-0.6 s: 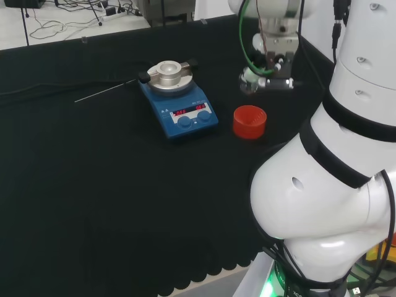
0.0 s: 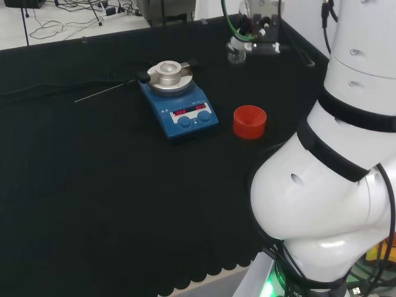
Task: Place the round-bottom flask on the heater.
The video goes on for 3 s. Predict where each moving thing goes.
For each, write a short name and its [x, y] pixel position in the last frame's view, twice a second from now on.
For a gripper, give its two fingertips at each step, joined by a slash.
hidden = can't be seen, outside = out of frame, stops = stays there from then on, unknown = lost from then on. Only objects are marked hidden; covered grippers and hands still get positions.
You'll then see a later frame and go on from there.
round-bottom glass flask: [236, 55] [212, 53] [189, 52] [173, 54] [169, 61] [168, 64] [168, 65]
robot gripper: [230, 48]/[241, 47] [205, 46]/[216, 45] [182, 45]/[193, 44] [166, 48]/[177, 47] [162, 55]/[173, 53] [162, 57]/[173, 56] [161, 59]/[172, 57]

